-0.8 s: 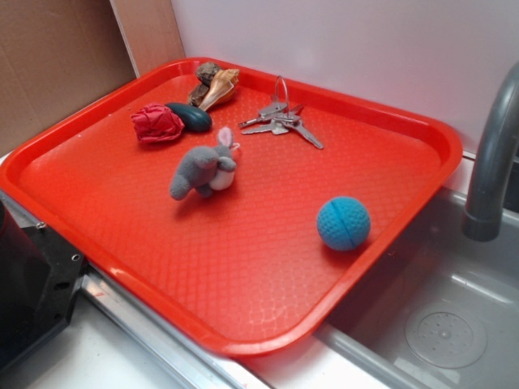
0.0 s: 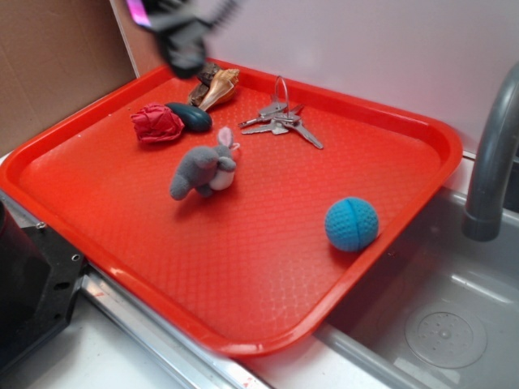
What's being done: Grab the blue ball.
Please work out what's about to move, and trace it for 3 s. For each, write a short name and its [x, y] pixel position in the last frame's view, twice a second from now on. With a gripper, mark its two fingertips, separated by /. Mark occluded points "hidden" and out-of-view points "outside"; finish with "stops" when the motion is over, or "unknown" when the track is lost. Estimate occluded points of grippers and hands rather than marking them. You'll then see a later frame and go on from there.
blue ball: [351, 224] [352, 224] [352, 224] [339, 209] [273, 136] [206, 63] [166, 19]
robot's right gripper: [160, 26]/[188, 59] [302, 103]/[289, 163] [340, 157]/[315, 217] [375, 201]/[350, 258] [342, 221]/[323, 263] [254, 70]/[253, 93] outside/[133, 3]

